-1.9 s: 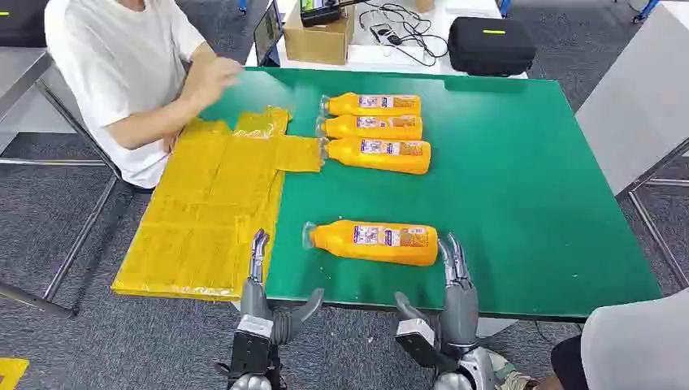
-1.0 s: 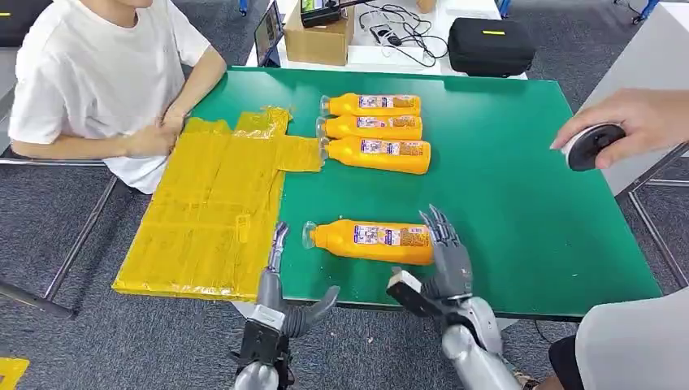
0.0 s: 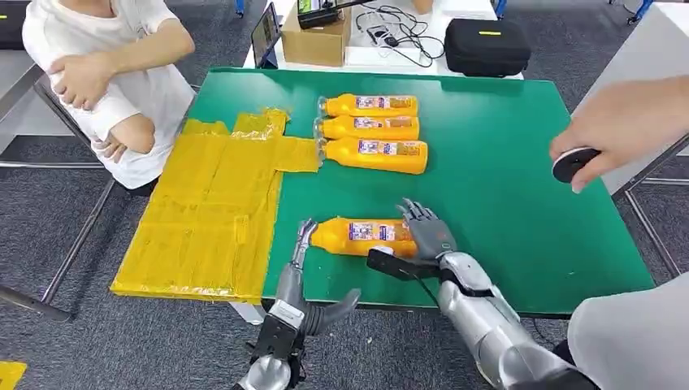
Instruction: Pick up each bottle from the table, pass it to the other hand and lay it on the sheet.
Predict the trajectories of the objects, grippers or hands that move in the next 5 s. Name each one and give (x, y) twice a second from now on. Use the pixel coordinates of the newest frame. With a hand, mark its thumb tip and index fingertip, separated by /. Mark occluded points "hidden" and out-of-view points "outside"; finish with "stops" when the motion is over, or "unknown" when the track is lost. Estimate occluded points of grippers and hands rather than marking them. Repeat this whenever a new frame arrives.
orange detergent bottle: (367, 237) (363, 229) (359, 221) (388, 213) (411, 226) (310, 291) (304, 287) (298, 282) (280, 246) (262, 210) (245, 224)
left robot hand: (357, 291)/(313, 221) (355, 288)/(309, 221) (352, 285)/(305, 222) (339, 284)/(293, 229) (346, 309)/(314, 256) (337, 305)/(318, 256) (328, 301)/(316, 260) (320, 296)/(314, 264) (289, 262)/(288, 225) (258, 228)/(262, 185) (262, 233)/(254, 200)
right robot hand: (385, 253)/(398, 206) (383, 257)/(395, 210) (381, 260)/(391, 215) (386, 260)/(413, 223) (399, 277)/(436, 246) (326, 334)/(336, 282) (320, 336)/(328, 275) (314, 337)/(321, 267) (354, 296)/(365, 241) (393, 254)/(410, 214) (396, 262)/(407, 221)
seated person's left hand (as seen in image): (108, 138)/(94, 143) (107, 137)/(94, 141) (106, 135)/(94, 138) (108, 131)/(95, 136) (131, 135)/(141, 145) (134, 130)/(140, 142) (135, 130)/(143, 142) (137, 129)/(145, 141) (136, 133)/(145, 144) (136, 136)/(144, 147) (180, 79)/(191, 93)
seated person's right hand (as seen in image): (65, 61)/(52, 86) (53, 54)/(43, 76) (42, 46)/(34, 66) (56, 60)/(55, 80) (102, 121)/(109, 138) (126, 136)/(111, 154) (129, 136)/(117, 155) (131, 137)/(123, 156) (132, 138)/(121, 158) (134, 140)/(118, 161) (139, 142)/(136, 154)
operator's left hand with red bracelet: (574, 189)/(552, 157) outside outside outside outside outside outside outside outside (538, 155)/(479, 162) (535, 164)/(473, 177)
operator's right hand: outside outside (686, 54)/(647, 60) (687, 102)/(670, 119) outside outside outside (687, 210)/(657, 227) outside outside outside

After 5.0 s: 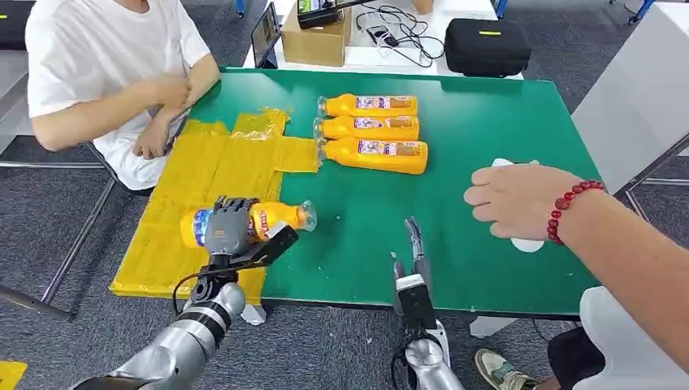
orange detergent bottle: (245, 224) (244, 224) (254, 220) (256, 221) (249, 218) (234, 186) (222, 142) stops
orange detergent bottle: (377, 155) (377, 155) (382, 161) (385, 223) (386, 248) (385, 247) (385, 246) (385, 244) (382, 239) (379, 235) (364, 246)
left robot hand: (262, 233)/(254, 200) (262, 234)/(251, 191) (273, 229)/(266, 192) (277, 227)/(269, 191) (279, 215)/(252, 171) (279, 212)/(231, 158) (282, 230)/(236, 172) (296, 242)/(254, 181) (304, 242)/(265, 180) (313, 241)/(276, 179) (305, 232)/(260, 176)
right robot hand: (396, 262)/(407, 221) (395, 273)/(412, 227) (388, 275)/(409, 227) (386, 275)/(411, 228) (369, 282)/(405, 227) (356, 289)/(392, 227) (369, 284)/(388, 227) (382, 270)/(402, 223) (384, 263)/(401, 220) (385, 255)/(401, 217) (382, 267)/(384, 225)
seated person's left hand (as seen in image): (180, 79)/(191, 93) (314, 110)/(329, 117) (362, 127)/(383, 140) (369, 192)/(386, 208) (286, 208)/(297, 232) (201, 168)/(208, 193) (186, 136)/(193, 152) (151, 161)/(158, 171) (137, 155)/(147, 164) (124, 149)/(137, 157) (122, 145)/(137, 154)
seated person's right hand (as seen in image): (139, 142)/(136, 154) (142, 143)/(140, 157) (154, 145)/(151, 161) (160, 149)/(156, 161) (158, 148)/(155, 161) (154, 144)/(154, 159) (156, 143)/(158, 159) (155, 145)/(157, 161) (136, 143)/(141, 157) (116, 141)/(125, 154) (115, 137)/(125, 150)
operator's left hand with red bracelet: (535, 164)/(473, 177) (551, 176)/(483, 190) (556, 179)/(490, 194) (643, 117)/(580, 121) outside outside (684, 111)/(667, 92) (675, 113)/(655, 89) outside outside outside
operator's right hand: outside (676, 116)/(678, 140) (672, 122)/(676, 145) outside outside outside outside outside outside (685, 92)/(674, 116) outside

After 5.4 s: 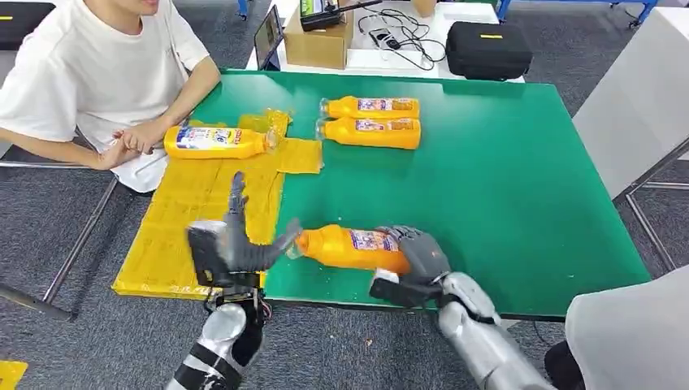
orange detergent bottle: (360, 249) (423, 207) (439, 208) (377, 218) (340, 225) (334, 231) (321, 243) (306, 257) (297, 263) (298, 257) (299, 255)
left robot hand: (298, 222)/(240, 173) (315, 256)/(267, 206) (321, 267)/(278, 213) (336, 296)/(300, 222) (344, 313)/(312, 227) (342, 306)/(304, 231) (338, 294)/(293, 231) (329, 286)/(290, 217) (323, 271)/(288, 207) (323, 255)/(289, 212) (324, 252)/(289, 221)
right robot hand: (382, 275)/(379, 228) (413, 241)/(451, 191) (421, 239)/(468, 187) (364, 253)/(404, 210) (329, 262)/(365, 225) (328, 266)/(357, 224) (328, 277)/(340, 225) (323, 288)/(321, 232) (320, 299)/(310, 234) (319, 306)/(311, 229) (317, 304)/(314, 226)
seated person's left hand (as seen in image): (122, 143)/(138, 152) (118, 137)/(135, 149) (117, 136)/(134, 148) stops

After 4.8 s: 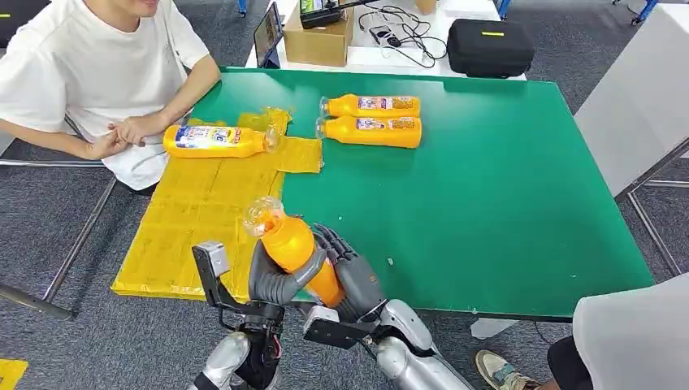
orange detergent bottle: (299, 255) (299, 254) (298, 253) (264, 227) (261, 223) (248, 220) (253, 219) (262, 219) (252, 209) (213, 170) (216, 165)
orange detergent bottle: (370, 131) (370, 131) (370, 131) (370, 131) (370, 131) (370, 131) (370, 131) (370, 131) (372, 135) (376, 167) (372, 229)
left robot hand: (324, 252)/(289, 221) (324, 251)/(289, 221) (322, 251)/(288, 221) (291, 235)/(281, 199) (289, 235)/(286, 197) (278, 241)/(280, 203) (291, 229)/(283, 193) (307, 223)/(291, 182) (318, 216)/(294, 161) (307, 181)/(258, 130) (291, 219)/(234, 172)
right robot hand: (321, 307)/(313, 226) (312, 298)/(314, 226) (308, 297)/(313, 227) (318, 301)/(318, 232) (315, 302)/(313, 233) (319, 300)/(312, 231) (319, 298)/(314, 232) (320, 301)/(317, 237) (323, 304)/(322, 238) (331, 304)/(334, 240) (379, 288)/(392, 226)
seated person's left hand (as seen in image): (115, 131)/(130, 144) (127, 131)/(140, 140) (140, 147)/(149, 158) (141, 153)/(148, 164) (149, 119)/(154, 127) (183, 128)/(189, 140) (172, 156)/(173, 176) (205, 189)/(208, 217) (214, 188)/(223, 214) (173, 151)/(188, 173) (176, 149)/(192, 169)
seated person's right hand (as seen in image): (110, 126)/(122, 139) (142, 142)/(146, 158) (135, 141)/(146, 158) (140, 146)/(147, 161) (152, 144)/(157, 159) (154, 137)/(159, 153) (154, 133)/(159, 149) (205, 81)/(213, 88) (336, 126)/(361, 109) (341, 174)/(377, 155) (323, 222)/(361, 210)
operator's left hand with red bracelet: outside (585, 169)/(525, 187) (546, 153)/(486, 171) (512, 147)/(461, 160) (474, 150)/(425, 164) (484, 148)/(437, 165) (501, 131)/(455, 147) (627, 53)/(548, 78) (678, 16)/(641, 39) outside (631, 94)/(605, 65)
operator's right hand: outside outside outside (683, 156)/(679, 178) (671, 157)/(669, 177) (665, 156)/(665, 176) (673, 157)/(672, 176) (678, 164)/(678, 183) outside outside outside

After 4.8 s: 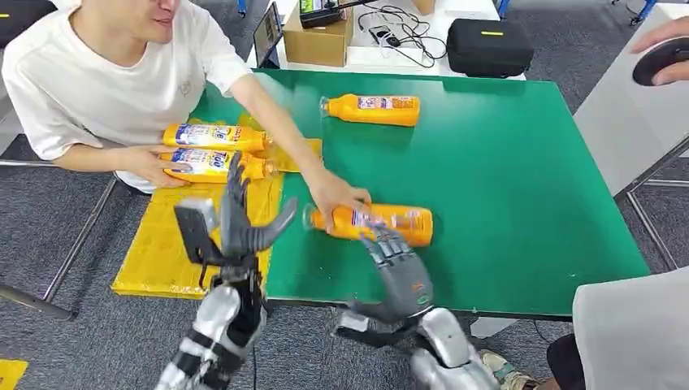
orange detergent bottle: (371, 223) (372, 239) (371, 233) (368, 234) (367, 234) (363, 226) (359, 219) (371, 211) (399, 211) (343, 257) (308, 288)
left robot hand: (294, 200)/(239, 153) (286, 248)/(226, 199) (293, 242)/(235, 196) (307, 235)/(256, 193) (311, 243)/(261, 194) (307, 248)/(257, 202) (303, 253)/(254, 209) (299, 264)/(254, 222) (308, 286)/(272, 239) (323, 290)/(286, 241) (328, 291)/(290, 241)
right robot hand: (347, 303)/(362, 237) (428, 266)/(437, 210) (424, 254)/(434, 196) (390, 256)/(393, 206) (382, 263)/(382, 209) (379, 258)/(383, 210) (375, 254)/(385, 211) (380, 251)/(399, 213) (389, 256)/(423, 221) (349, 301)/(368, 256) (326, 329)/(332, 278)
seated person's left hand (as seen in image): (175, 150)/(192, 169) (178, 149)/(193, 169) (148, 122)/(162, 148) (194, 89)/(201, 97) (205, 95)/(214, 101) (205, 84)/(218, 89) (205, 74)/(221, 77) (204, 65)/(222, 66) (203, 69)/(218, 70) (205, 79)/(220, 81) (205, 86)/(220, 90)
seated person's right hand (as seen in image): (328, 227)/(368, 211) (315, 213)/(350, 209) (172, 5)/(185, 9) (183, 2)/(192, 0) (200, 4)/(209, 0) (208, 4)/(219, 8) (216, 4)/(230, 16) (221, 4)/(237, 22) (214, 2)/(228, 17) (178, 78)/(186, 91) (163, 98)/(170, 106)
operator's left hand with red bracelet: (655, 80)/(632, 50) (595, 114)/(564, 88) (590, 164)/(549, 137) (601, 186)/(558, 159) (584, 177)/(563, 148) outside outside outside outside outside outside

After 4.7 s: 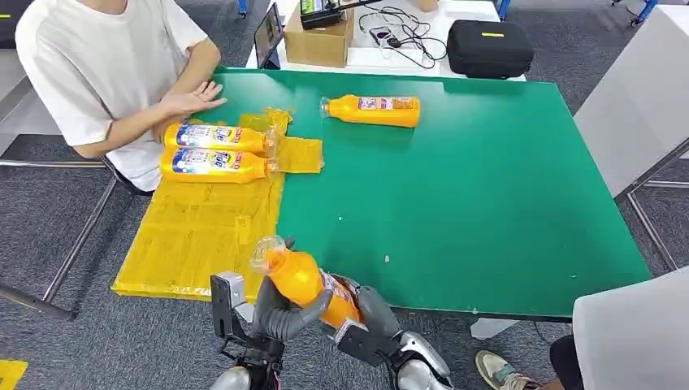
orange detergent bottle: (308, 287) (308, 288) (308, 290) (299, 277) (284, 254) (269, 235) (252, 234) (245, 233) (244, 231) (243, 231) (238, 226)
orange detergent bottle: (372, 110) (372, 110) (372, 110) (372, 110) (372, 110) (372, 110) (372, 110) (377, 118) (385, 131) (389, 178) (392, 234)
left robot hand: (328, 291)/(291, 240) (328, 292)/(290, 241) (328, 293)/(290, 241) (321, 284)/(291, 232) (308, 269)/(295, 217) (296, 256)/(295, 205) (288, 249)/(287, 207) (303, 245)/(297, 200) (334, 245)/(320, 186) (321, 235)/(291, 172) (288, 229)/(239, 166)
right robot hand: (326, 329)/(333, 277) (326, 330)/(332, 279) (325, 331)/(332, 281) (334, 328)/(341, 271) (350, 322)/(357, 252) (362, 315)/(369, 235) (361, 308)/(365, 227) (362, 303)/(364, 223) (364, 299)/(367, 222) (360, 310)/(369, 235) (367, 316)/(383, 245)
seated person's left hand (as seen in image): (206, 83)/(222, 86) (205, 88)/(219, 92) (205, 93)/(216, 99) (203, 95)/(214, 101) (202, 94)/(212, 100) (197, 92)/(208, 98) (181, 84)/(190, 95) (231, 96)/(244, 103) (326, 120)/(346, 119) (350, 166)/(374, 155) (304, 209)/(326, 199)
seated person's right hand (as seen in image): (156, 129)/(160, 141) (167, 77)/(176, 82) (179, 24)/(191, 24) (180, 20)/(193, 18) (175, 48)/(185, 47) (171, 76)/(178, 78) (170, 103)/(172, 113) (170, 117)/(168, 129) (169, 121)/(167, 133) outside outside

